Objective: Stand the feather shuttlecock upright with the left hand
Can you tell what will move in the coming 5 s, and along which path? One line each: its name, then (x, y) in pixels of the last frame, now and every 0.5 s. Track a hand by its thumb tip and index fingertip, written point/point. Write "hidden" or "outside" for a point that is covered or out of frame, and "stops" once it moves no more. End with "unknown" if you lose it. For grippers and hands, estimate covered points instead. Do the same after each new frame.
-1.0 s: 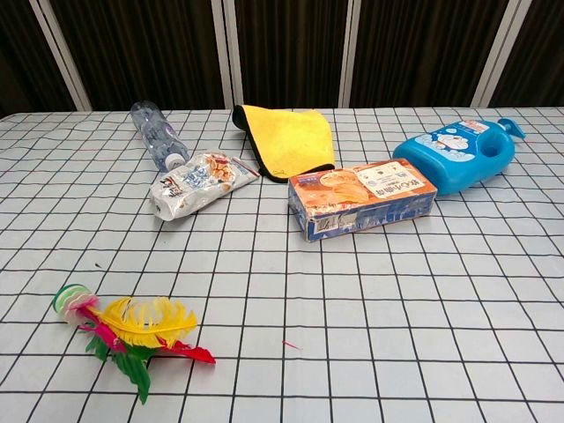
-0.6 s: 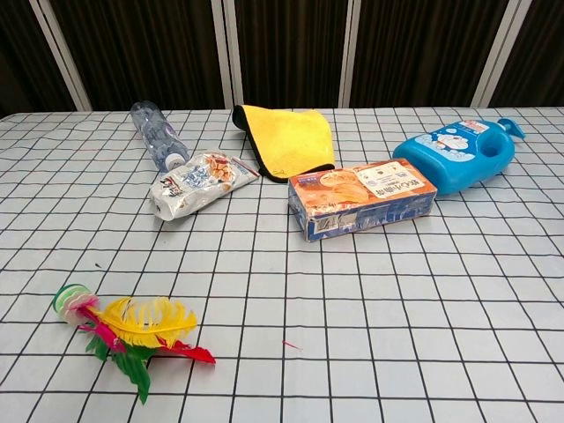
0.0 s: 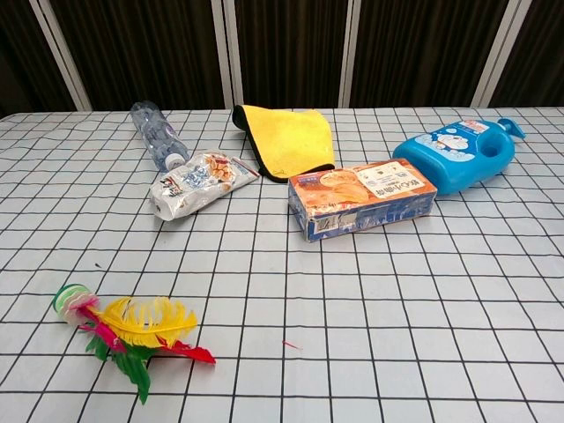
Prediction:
colorful feather shuttlecock: (128, 333) (128, 333) (128, 333) (128, 333) (128, 333) (128, 333) (121, 320) (115, 278) (132, 244) (126, 239) (105, 235)
left robot hand: outside outside (29, 333)/(58, 296) (82, 346)/(99, 326) (100, 345)/(109, 334) (105, 343)/(108, 339) (109, 310)/(111, 306) (107, 258)/(109, 254) (114, 231)/(115, 227) (109, 221)/(111, 217) (93, 224)/(95, 219)

